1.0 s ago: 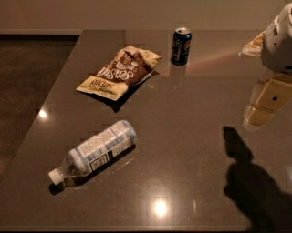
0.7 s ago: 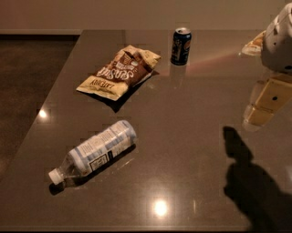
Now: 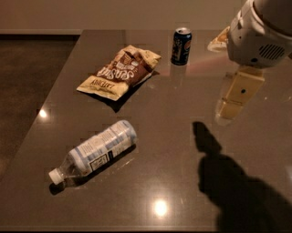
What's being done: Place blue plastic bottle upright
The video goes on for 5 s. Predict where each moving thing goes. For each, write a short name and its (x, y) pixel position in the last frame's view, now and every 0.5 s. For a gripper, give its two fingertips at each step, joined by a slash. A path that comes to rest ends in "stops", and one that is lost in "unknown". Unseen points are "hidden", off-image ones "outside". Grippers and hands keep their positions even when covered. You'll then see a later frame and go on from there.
clear plastic bottle with blue label: (97, 152) (97, 152) (97, 152) (97, 152) (97, 152) (97, 152) (97, 152) (102, 150) (108, 137) (116, 120) (122, 106)
robot gripper with yellow fingers: (221, 122)/(209, 48) (190, 130)/(167, 57) (165, 148)/(136, 73) (144, 166)/(112, 92) (129, 178)/(93, 111) (116, 185)/(82, 128) (108, 179)/(86, 138) (106, 166)/(96, 140) (111, 152)/(101, 126) (120, 135)/(110, 110) (125, 122)/(116, 97)

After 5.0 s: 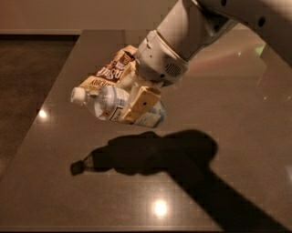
clear plastic bottle with blue label: (122, 106) (126, 97) (130, 92) (138, 91) (146, 91) (148, 92) (151, 93) (153, 95) (154, 98) (155, 100) (153, 101)
robot gripper with yellow fingers: (125, 122)/(116, 97) (130, 112)/(121, 89) (134, 105)/(126, 84) (138, 104)/(132, 82) (142, 104)/(139, 81) (143, 105)/(142, 83) (145, 106)/(145, 84) (146, 107)/(148, 86) (147, 110)/(150, 88) (147, 111)/(151, 89) (144, 111)/(149, 89)

